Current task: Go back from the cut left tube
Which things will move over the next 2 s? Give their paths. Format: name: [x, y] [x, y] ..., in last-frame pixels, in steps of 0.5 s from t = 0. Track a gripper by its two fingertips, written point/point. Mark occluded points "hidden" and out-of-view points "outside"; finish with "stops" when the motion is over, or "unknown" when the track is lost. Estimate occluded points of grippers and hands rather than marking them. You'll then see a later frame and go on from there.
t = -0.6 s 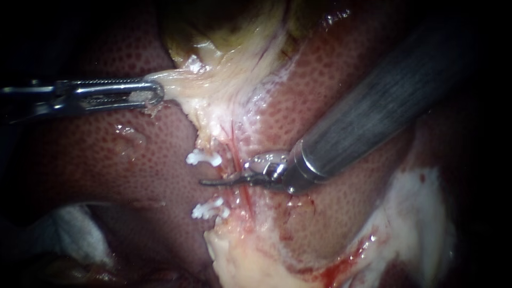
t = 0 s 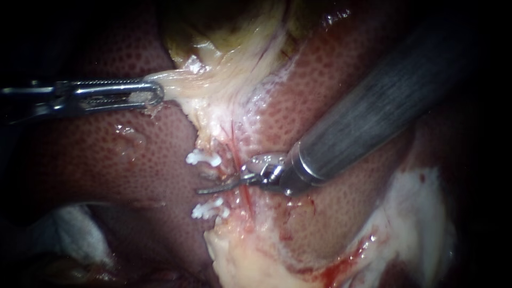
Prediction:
yellow-green gallbladder: [232, 50] [232, 50] [232, 50] [235, 51] [242, 52]
left gripper: [161, 86]/[162, 95] [161, 86]/[162, 95] [162, 87]/[163, 96] [176, 96]/[178, 105] [220, 122]/[222, 130]
right gripper: [198, 191]/[197, 192] [214, 193]/[214, 201] [278, 165]/[281, 198] [311, 145]/[316, 182] [312, 147]/[318, 186]

